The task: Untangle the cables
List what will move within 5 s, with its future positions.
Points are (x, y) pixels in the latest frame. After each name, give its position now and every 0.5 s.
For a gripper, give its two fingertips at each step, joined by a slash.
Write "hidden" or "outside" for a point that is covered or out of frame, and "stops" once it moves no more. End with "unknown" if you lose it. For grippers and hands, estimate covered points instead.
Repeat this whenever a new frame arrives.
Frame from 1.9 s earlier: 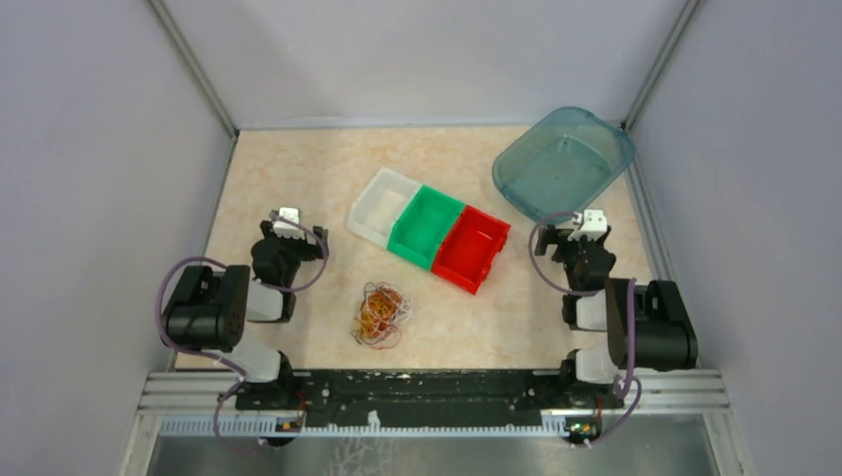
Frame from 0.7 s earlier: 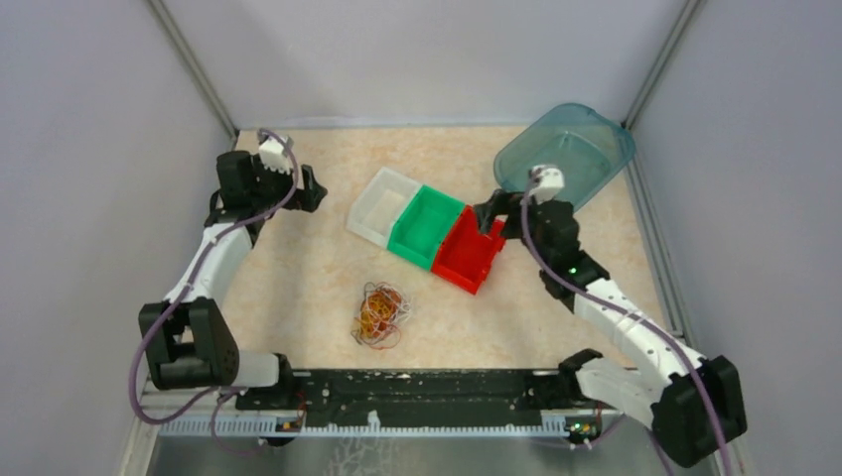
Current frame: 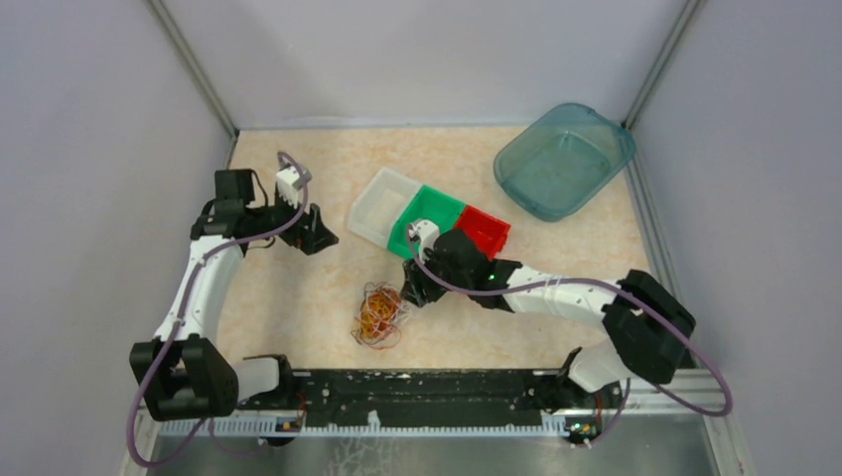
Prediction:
tangled bundle of orange, yellow and red cables: (380, 314) (378, 314) (378, 314) (378, 314) (378, 313) (376, 280) (372, 277) (368, 286) (364, 287) (360, 287) (359, 280)
thin white cable: (383, 310) (382, 310) (382, 310) (382, 310) (383, 307) (376, 273) (372, 269) (369, 276) (364, 275) (359, 271) (354, 259)
robot's left gripper: (316, 222)/(337, 238) (322, 227)/(341, 245) (327, 229)/(345, 247) (327, 228)/(344, 247) (326, 228)/(344, 246) (333, 229)/(349, 248) (343, 234)/(353, 251) (354, 251)/(354, 252) (354, 249)/(354, 249) (351, 231)/(351, 231) (343, 206)/(343, 206)
robot's right gripper: (401, 295)/(411, 286) (390, 294)/(393, 291) (392, 281)/(394, 279) (389, 287)/(396, 281) (391, 287)/(391, 287) (369, 251)/(369, 251) (359, 258)/(359, 258) (354, 260)/(354, 260) (362, 262)/(369, 256) (367, 250)/(377, 240) (366, 244)/(376, 231)

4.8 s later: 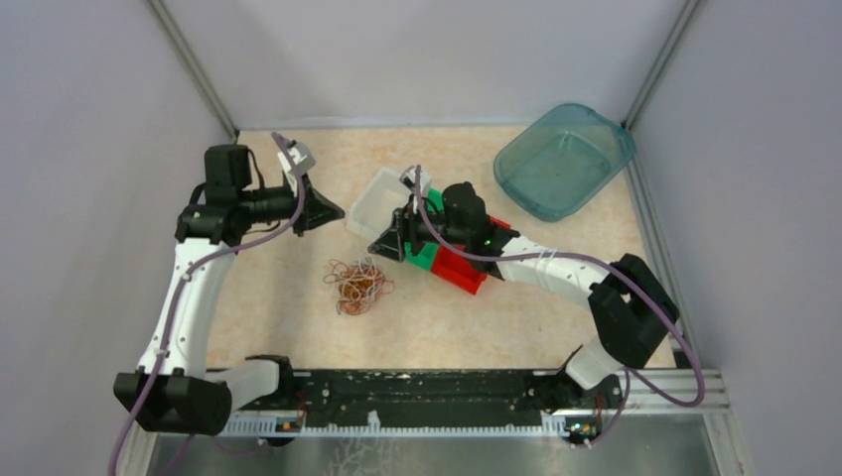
tangled bundle of orange, yellow and red cables: (358, 287) (361, 265) (358, 256) (345, 267) (348, 273) (353, 271) (356, 271) (353, 293) (330, 302) (315, 306) (326, 304)
thin white cable: (355, 268) (350, 241) (343, 226) (333, 234) (324, 229) (308, 209) (288, 190) (271, 193) (278, 207) (283, 215) (279, 206)
robot's left gripper: (345, 213)/(345, 213) (336, 188)/(336, 188) (324, 182)/(324, 182) (316, 179)/(316, 179) (289, 150)/(289, 150) (224, 100)/(224, 100) (141, 42)/(141, 42) (138, 42)/(138, 42) (219, 83)/(219, 83) (225, 91)/(225, 91) (208, 74)/(208, 74)
robot's right gripper: (368, 248)/(379, 237) (356, 243)/(369, 224) (344, 261)/(356, 244) (340, 274)/(347, 265) (361, 288)/(369, 279) (376, 297)/(385, 289) (377, 295)/(386, 287) (390, 298)/(403, 285) (358, 269)/(374, 247) (314, 287)/(327, 267) (322, 294)/(325, 289)

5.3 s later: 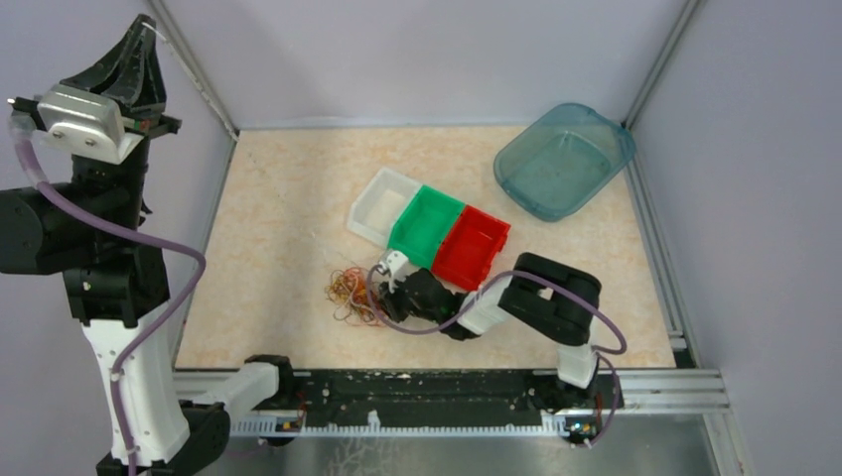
tangled bundle of orange, yellow and red cables: (355, 295) (379, 293) (358, 297) stops
thin white cable: (272, 181) (257, 153) (310, 175) (322, 186) (329, 201) (336, 215) (347, 211) (362, 195) (368, 180) (367, 168) (353, 180)
robot's left gripper: (146, 14)/(146, 14) outside (258, 89)/(258, 89) (272, 111)/(272, 111) (274, 112)/(274, 112) (274, 112)/(274, 112) (269, 130)/(310, 165) (241, 105)/(289, 133) (296, 174)/(327, 190) (339, 215)/(351, 230) (348, 213)/(355, 223)
robot's right gripper: (375, 303)/(377, 300) (400, 304)/(407, 298) (366, 262)/(385, 244) (330, 264)/(343, 239) (306, 282)/(312, 259) (288, 264)/(288, 264) (319, 226)/(319, 226) (347, 242)/(347, 242) (347, 240)/(347, 240) (340, 239)/(340, 239) (325, 255)/(325, 255)

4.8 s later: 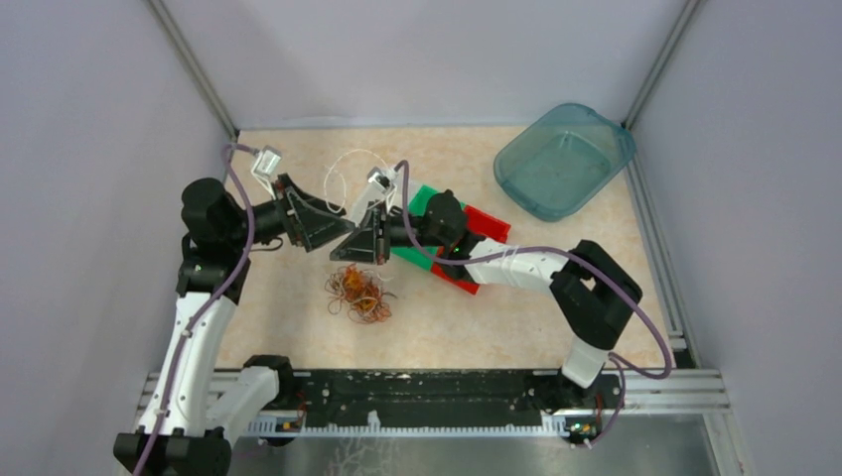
tangled bundle of orange, yellow and red cables: (359, 293) (362, 302) (363, 308) (363, 310) (363, 310) (363, 310) (363, 310) (363, 310) (363, 310) (362, 309) (357, 300)
thin white cable: (353, 180) (353, 178) (351, 177) (348, 177) (346, 179) (344, 184) (342, 193) (341, 207) (337, 223) (347, 217) (343, 205)
robot's left gripper: (346, 211)/(354, 223) (350, 216)/(354, 225) (350, 213)/(353, 218) (336, 199)/(342, 212) (341, 228)/(350, 241) (340, 227)/(351, 237) (351, 222)/(355, 227) (352, 222)/(353, 224) (351, 221)/(351, 221) (348, 217)/(348, 217) (328, 196)/(328, 196)
robot's right gripper: (329, 255)/(329, 255) (323, 253)/(323, 253) (319, 261)/(319, 261) (324, 257)/(324, 257) (327, 255)/(327, 255) (330, 252)/(330, 252) (325, 262)/(325, 262) (322, 265)/(322, 265) (319, 264)/(319, 264) (333, 273)/(339, 251) (366, 257)/(382, 233)

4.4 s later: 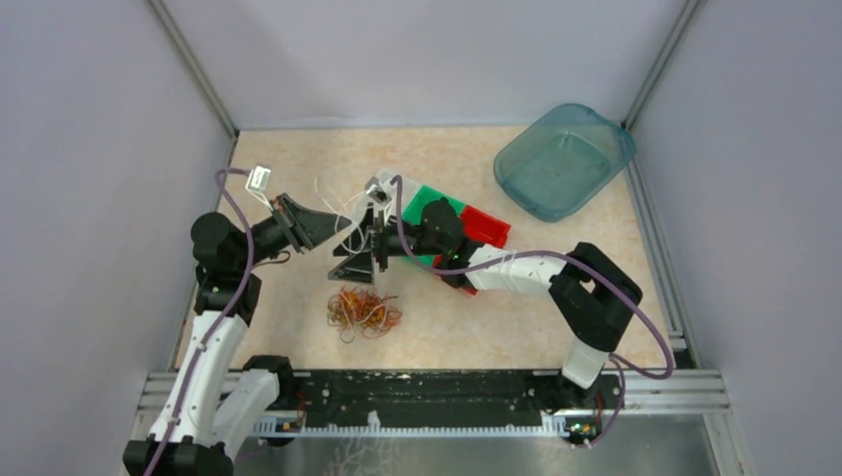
tangled bundle of orange, yellow and red cables: (363, 310) (358, 301) (353, 292) (348, 285) (349, 274) (365, 281) (351, 288) (339, 294) (339, 308) (345, 313) (349, 309)
thin white cable: (347, 218) (343, 207) (339, 195) (334, 181) (326, 163) (327, 159) (330, 161) (327, 161) (294, 145) (282, 117) (290, 101)
robot's left gripper: (349, 218)/(349, 218) (329, 197)/(329, 197) (327, 184)/(327, 184) (322, 176)/(322, 176) (309, 149)/(309, 149) (301, 135)/(301, 135) (308, 147)/(308, 147) (307, 144)/(307, 144) (256, 85)/(256, 85) (195, 16)/(195, 16) (207, 14)/(207, 14)
robot's right gripper: (328, 273)/(332, 251) (362, 255)/(377, 232) (372, 269)/(395, 248) (347, 277)/(372, 259) (358, 278)/(381, 263) (379, 277)/(407, 260) (338, 247)/(368, 229) (321, 263)/(349, 244) (356, 285)/(380, 269) (376, 285)/(401, 269) (378, 252)/(409, 232)

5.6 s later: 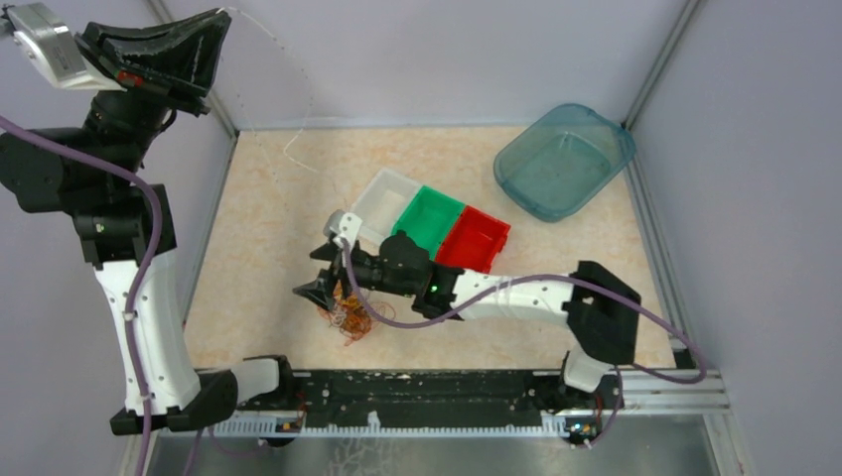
tangled bundle of orange, yellow and red cables: (349, 309) (345, 308) (360, 297) (362, 293) (368, 292) stops
thin white cable: (292, 100) (289, 229) (371, 230) (381, 212) (376, 199) (365, 189) (375, 180) (385, 161) (385, 142) (378, 136) (389, 155)
robot's left gripper: (221, 9)/(221, 9) (234, 48)/(249, 60) (291, 152)/(320, 177) (318, 205)/(333, 236) (345, 233)/(353, 258) (342, 222)/(342, 222) (309, 151)/(309, 151) (304, 155)/(317, 170) (333, 204)/(352, 232) (347, 230)/(361, 255) (354, 215)/(354, 215)
robot's right gripper: (294, 288)/(309, 255) (313, 275)/(313, 275) (328, 215)/(328, 215) (330, 200)/(330, 200) (309, 189)/(309, 189) (295, 181)/(295, 181) (311, 168)/(311, 168) (312, 155)/(312, 155) (305, 149)/(305, 149) (305, 149)/(305, 149) (323, 171)/(323, 171)

